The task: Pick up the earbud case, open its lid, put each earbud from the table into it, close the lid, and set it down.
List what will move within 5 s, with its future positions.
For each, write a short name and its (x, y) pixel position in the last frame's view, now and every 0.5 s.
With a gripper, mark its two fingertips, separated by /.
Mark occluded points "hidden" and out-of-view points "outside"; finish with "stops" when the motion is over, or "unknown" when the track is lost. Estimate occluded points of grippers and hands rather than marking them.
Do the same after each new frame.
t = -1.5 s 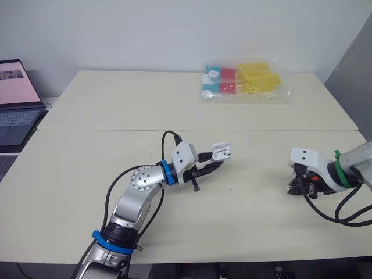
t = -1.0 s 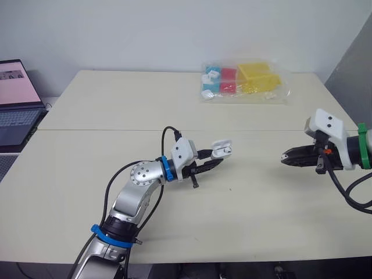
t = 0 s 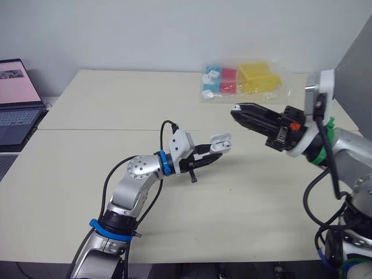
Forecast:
white earbud: (237, 108) (230, 118) (222, 127) (217, 135) (218, 136) (219, 137) (217, 138) (217, 139) (218, 139) (218, 140) (220, 141)
right gripper: (236, 105)/(231, 112) (229, 114)/(224, 121) (222, 124)/(217, 130) (217, 131)/(212, 137) (218, 132)/(213, 138) (219, 134)/(213, 140) (218, 135)/(212, 141) (218, 135)/(212, 141) (219, 135)/(213, 141) (220, 136)/(208, 147) (229, 134)/(216, 145)

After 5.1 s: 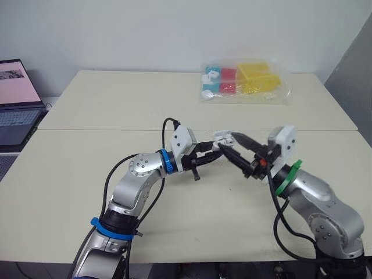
white earbud case: (224, 141) (224, 141) (224, 141) (225, 141) (225, 141) (226, 142) (226, 143) (227, 145) (227, 146) (226, 149) (231, 165)
left gripper: (220, 144)/(225, 151) (221, 143)/(226, 151) (221, 143)/(226, 151) (222, 144)/(227, 151) (222, 144)/(227, 151) (223, 144)/(227, 152) (223, 145)/(228, 153) (223, 145)/(228, 153) (223, 145)/(228, 153) (223, 148)/(228, 156) (230, 165)/(233, 172)
right gripper: (231, 133)/(218, 144) (240, 124)/(229, 137) (247, 112)/(237, 128) (242, 95)/(235, 112) (233, 103)/(230, 117) (227, 116)/(227, 118) (224, 130)/(224, 131) (223, 132)/(223, 134) (224, 135)/(224, 137) (231, 148)/(232, 149) (255, 161)/(256, 164)

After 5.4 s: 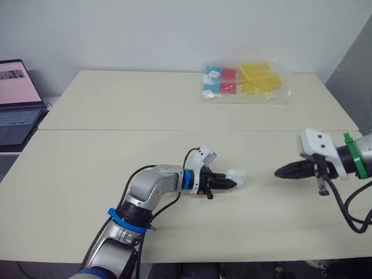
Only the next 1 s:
white earbud case: (235, 178) (231, 180) (225, 179)
left gripper: (235, 178)/(237, 184) (229, 180)/(239, 190) (193, 174)/(204, 191)
right gripper: (274, 173)/(275, 175) (270, 172)/(270, 174) (267, 167)/(268, 176)

